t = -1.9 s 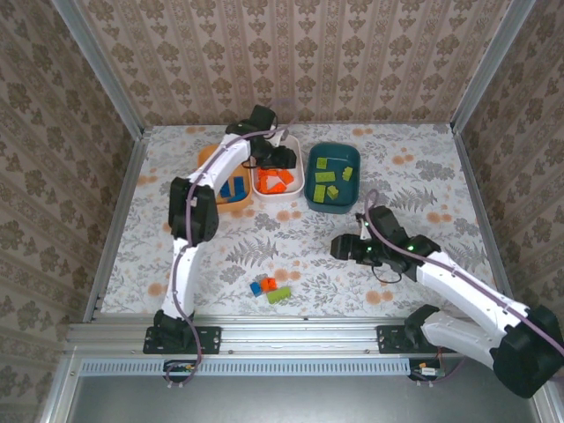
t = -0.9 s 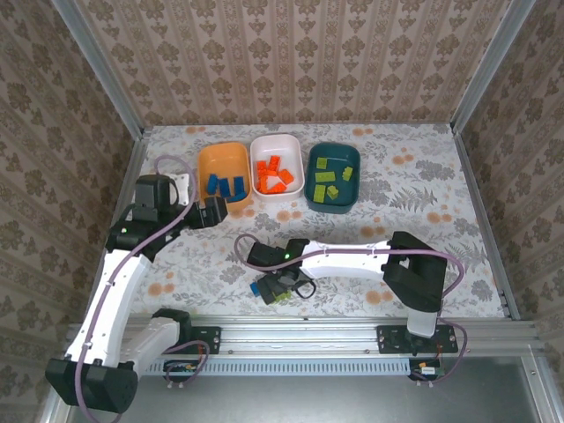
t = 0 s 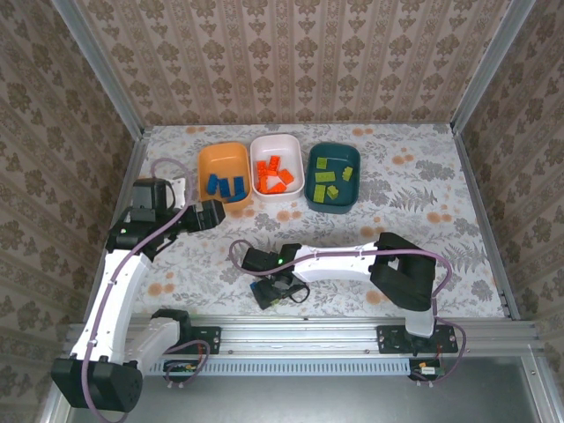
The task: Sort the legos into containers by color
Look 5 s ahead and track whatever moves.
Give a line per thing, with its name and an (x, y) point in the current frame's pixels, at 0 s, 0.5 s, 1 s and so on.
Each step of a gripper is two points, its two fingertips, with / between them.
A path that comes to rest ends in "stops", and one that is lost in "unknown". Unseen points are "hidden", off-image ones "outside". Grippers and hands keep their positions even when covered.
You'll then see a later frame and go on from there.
long green lego brick: (279, 295) hidden hidden hidden hidden hidden (342, 168) stops
robot's left gripper: (193, 215)/(221, 210) (192, 217)/(220, 210) (193, 217)/(221, 211) (211, 230)/(236, 225) (224, 241)/(250, 239) (222, 242)/(249, 239) (223, 241)/(250, 238) (219, 244)/(246, 239) (214, 245)/(239, 237) stops
robot's right gripper: (266, 299)/(288, 287) (272, 296)/(281, 291) (295, 257)/(306, 254) (337, 174)/(347, 175) (326, 159)/(335, 160) (329, 162)/(345, 163) (329, 146)/(349, 147) (296, 258)/(314, 250) (295, 301)/(293, 273) (277, 300)/(270, 275) (266, 295)/(261, 275)

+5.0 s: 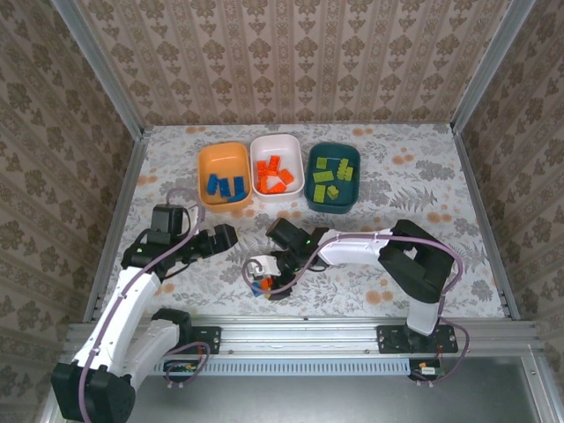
orange lego brick: (267, 284) (267, 284) (272, 283) (303, 209) hidden hidden hidden (280, 186) stops
robot's left gripper: (211, 246)/(235, 237) (211, 246)/(235, 237) (211, 246)/(235, 237) (212, 247)/(236, 237) (228, 254)/(253, 248) (228, 255)/(253, 249) (226, 255)/(252, 248) (224, 253)/(250, 247) (234, 272)/(260, 272) (241, 285)/(264, 288) (251, 285)/(267, 287)
robot's right gripper: (266, 295)/(261, 275) (269, 295)/(266, 281) (275, 289)/(273, 280) (300, 216)/(305, 207) (296, 163)/(304, 160) (280, 161)/(287, 159) (276, 166)/(286, 165) (274, 166)/(289, 164) (288, 173)/(304, 169) (314, 234)/(329, 228) (321, 243)/(336, 238)

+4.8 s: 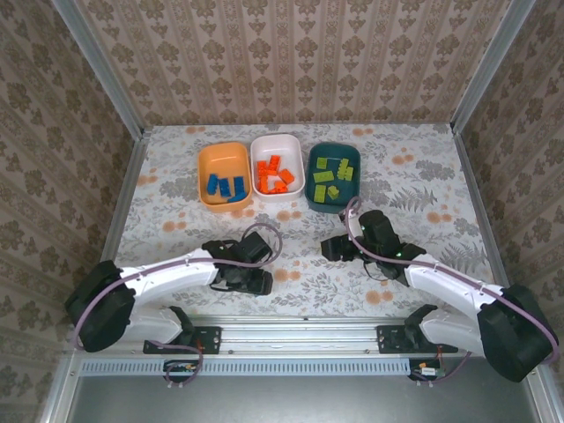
small blue lego brick: hidden hidden hidden (259, 288) hidden hidden hidden (228, 165) (228, 168) (236, 171) (241, 172)
robot's left gripper: (247, 285)/(265, 287) (251, 286)/(268, 288) (257, 287)/(268, 288) (260, 286)/(266, 287) (234, 233)/(240, 232) (219, 176)/(224, 173) (228, 172)/(232, 169) (228, 164)/(232, 162) (228, 168)/(233, 165) (226, 169)/(234, 164) (222, 169)/(234, 162)
robot's right gripper: (321, 244)/(336, 239) (320, 242)/(335, 238) (319, 241)/(335, 237) (319, 241)/(335, 237) (319, 242)/(335, 238) (317, 246)/(333, 243) (312, 252)/(327, 248) (303, 254)/(318, 249) (294, 259)/(310, 251) stops

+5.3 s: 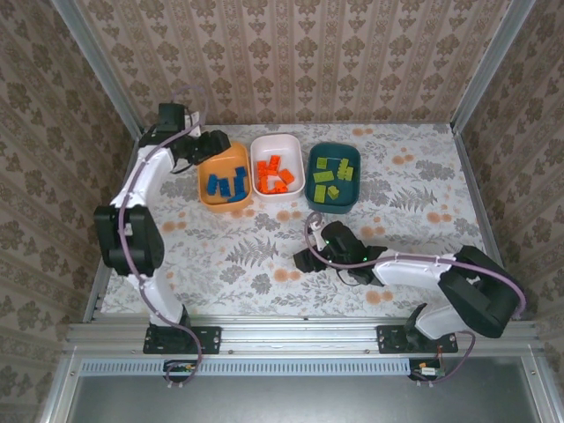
robot's left gripper: (213, 153)/(228, 145) (196, 168)/(221, 158) (176, 191)/(205, 183) (156, 201)/(190, 195) (159, 205)/(191, 201) (167, 198)/(197, 196) (171, 198)/(200, 197) (166, 204)/(196, 202) (168, 198)/(199, 197) stops
robot's right gripper: (296, 256)/(311, 248) (334, 209)/(361, 198) (388, 175)/(422, 176) (378, 190)/(408, 191) (377, 188)/(407, 189) (378, 186)/(408, 187) (379, 193)/(408, 194) (380, 200)/(410, 201) (378, 192)/(408, 192) stops

